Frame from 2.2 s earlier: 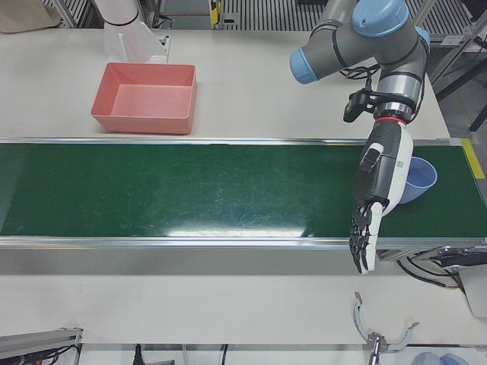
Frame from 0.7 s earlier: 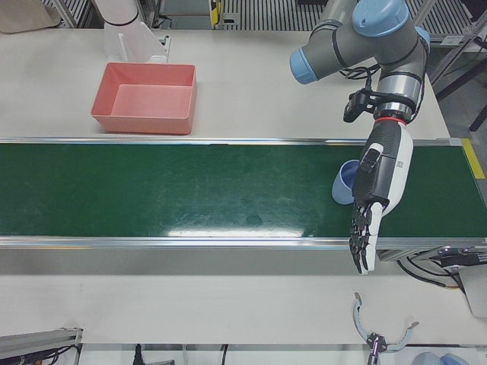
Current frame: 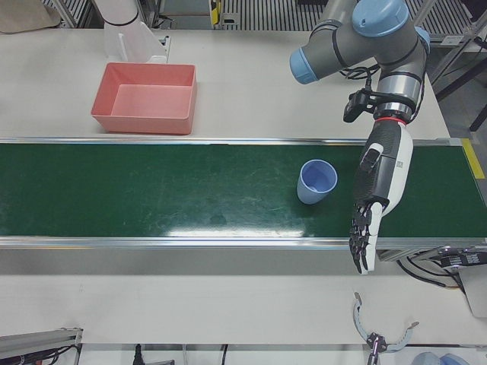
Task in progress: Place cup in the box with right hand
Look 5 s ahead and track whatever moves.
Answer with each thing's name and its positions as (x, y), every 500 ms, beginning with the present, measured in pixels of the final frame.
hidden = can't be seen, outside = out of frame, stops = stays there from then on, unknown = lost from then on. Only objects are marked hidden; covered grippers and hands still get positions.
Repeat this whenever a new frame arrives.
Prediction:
blue plastic cup: (317, 182) (293, 181) (269, 181) (246, 181) (223, 180) (197, 180) (168, 180) (147, 180) (126, 180) (101, 180) (75, 180)

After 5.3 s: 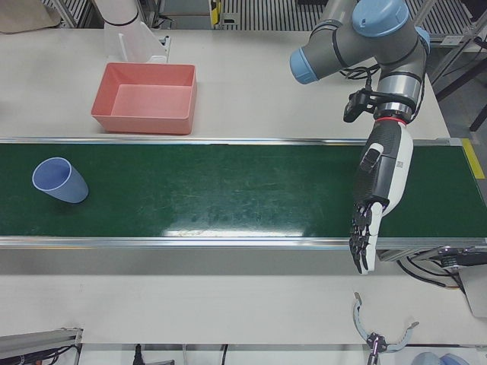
blue plastic cup: (60, 179) (37, 180) (14, 180) (2, 182) (0, 186) hidden hidden hidden hidden hidden hidden

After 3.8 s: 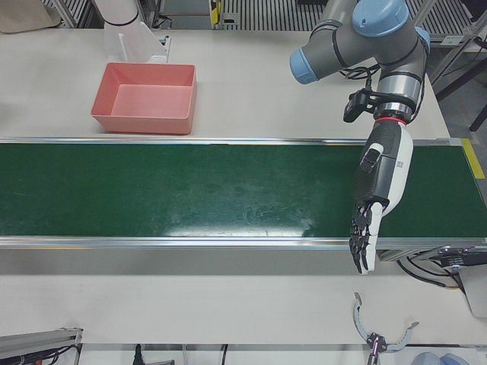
blue plastic cup: hidden hidden hidden hidden hidden hidden hidden (91, 67) (113, 74) (149, 85) (174, 91)

